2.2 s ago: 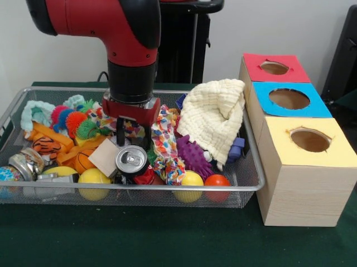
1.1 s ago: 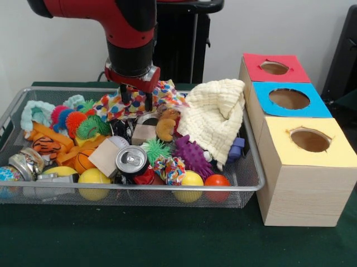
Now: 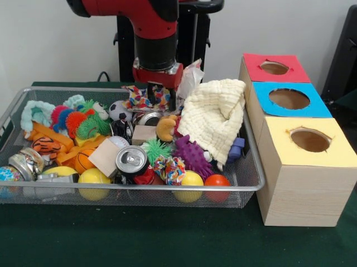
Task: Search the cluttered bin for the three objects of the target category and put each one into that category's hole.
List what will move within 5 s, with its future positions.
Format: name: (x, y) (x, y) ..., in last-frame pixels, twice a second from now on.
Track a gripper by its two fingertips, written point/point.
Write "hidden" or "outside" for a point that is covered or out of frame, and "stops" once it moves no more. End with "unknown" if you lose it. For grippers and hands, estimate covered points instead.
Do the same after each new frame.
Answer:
polka-dot crumpled paper: (165, 90) (175, 90) (170, 87) (180, 69) (200, 51) (224, 52) (246, 66) (250, 78) (247, 97) (245, 103) (226, 107)
gripper: (164, 109)/(148, 106) (168, 105)/(168, 105) (161, 96)/(161, 96) (164, 84)/(164, 84) (183, 59)/(183, 59) (204, 62)/(204, 62) (232, 81)/(232, 81) (240, 87)/(240, 87) (242, 109)/(242, 109) (241, 119)/(241, 119) (228, 118)/(228, 118)

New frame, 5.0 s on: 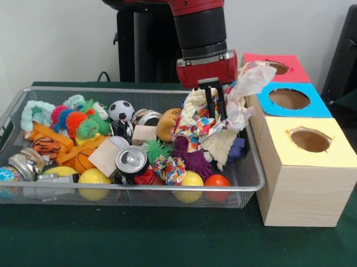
polka-dot crumpled paper: (224, 107) (209, 128) (211, 126) stops
gripper: (216, 121)/(216, 121) (214, 124)/(193, 126) (198, 121)/(176, 122) (141, 106)/(120, 105) (113, 113)/(94, 110) (100, 123)/(82, 120) (64, 103)/(46, 96) (43, 104)/(25, 97) (49, 113)/(32, 106) (49, 108)/(33, 101) (50, 119)/(34, 111)

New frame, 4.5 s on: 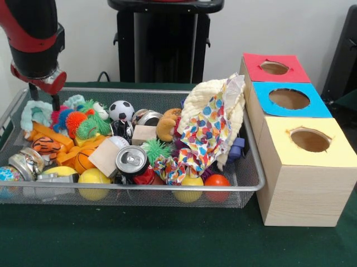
mint green cloth: (48, 113) (48, 114) (47, 114) (48, 112) (56, 102) (68, 91) (76, 85) (79, 81) (73, 58) (95, 47) (100, 73)
multicolored spiky caterpillar toy: (75, 121) (69, 120) (64, 120) (63, 120) (70, 117) (85, 114) (103, 118) stops
gripper: (50, 108)/(34, 101) (49, 115)/(34, 107) (47, 123)/(32, 116) (40, 120)/(40, 120) (50, 96)/(50, 96) (64, 72)/(64, 72) (69, 65)/(69, 65) (66, 56)/(66, 56) (58, 28)/(58, 28) (78, 13)/(78, 13) (88, 48)/(88, 48)

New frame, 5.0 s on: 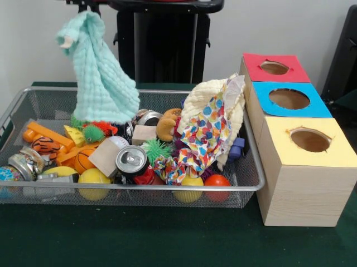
mint green cloth: (100, 73) (83, 95) (64, 96) (55, 102) (51, 111) (51, 115) stops
gripper: (88, 48)/(88, 48) (71, 72)/(71, 72) (50, 73)/(50, 73) (38, 74)/(38, 74) (58, 91)/(50, 89) (69, 93)/(51, 89) (56, 76)/(38, 71) (69, 64)/(52, 61) (114, 77)/(99, 76) (149, 75)/(134, 75) (173, 80)/(158, 82)

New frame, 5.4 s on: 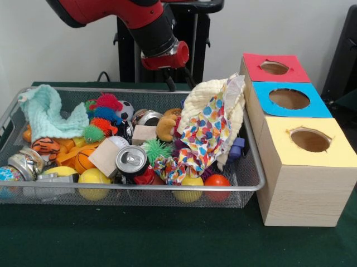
mint green cloth: (51, 115) (51, 115) (51, 115) (51, 115) (51, 115) (51, 115) (51, 115) (50, 115) (49, 114) (46, 113) (42, 112)
multicolored spiky caterpillar toy: (103, 118) (103, 118) (103, 118) (103, 118) (103, 118) (103, 118) (103, 118) (100, 120) (96, 121) (87, 122) (71, 125)
crushed black can: (121, 132) (121, 132) (121, 132) (121, 132) (121, 132) (121, 132) (121, 132) (122, 129) (121, 129) (114, 129) (96, 134)
small soccer ball: (121, 112) (121, 112) (121, 112) (121, 112) (121, 112) (121, 112) (119, 112) hidden hidden hidden (114, 121)
gripper: (189, 88)/(174, 90) (188, 88)/(174, 90) (187, 88)/(171, 89) (168, 89)/(152, 89) (152, 92)/(135, 91) (153, 110)/(137, 109) (150, 120)/(134, 119) (144, 135)/(128, 133) (141, 136)/(125, 133) (130, 138)/(114, 136) (106, 137)/(88, 134)

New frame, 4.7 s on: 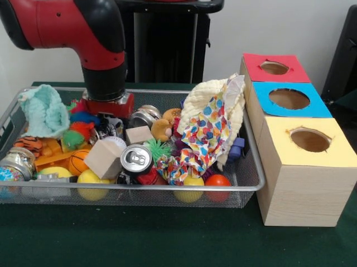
mint green cloth: (44, 113) (41, 112) stops
multicolored spiky caterpillar toy: (81, 123) (67, 126) (66, 126) (64, 126) (63, 126) (63, 126) (58, 126) (56, 129) (62, 131) stops
crushed black can: (109, 130) (91, 136) (88, 138) (86, 139) (86, 139) (84, 139) (78, 138) (59, 145) (43, 160) stops
gripper: (122, 140)/(105, 138) (100, 135)/(82, 132) (99, 137)/(81, 134) (97, 137)/(79, 134) (96, 137)/(78, 134) (95, 137)/(76, 134) (93, 137)/(75, 134) (67, 141)/(47, 136) (13, 140)/outside outside (7, 126)/outside

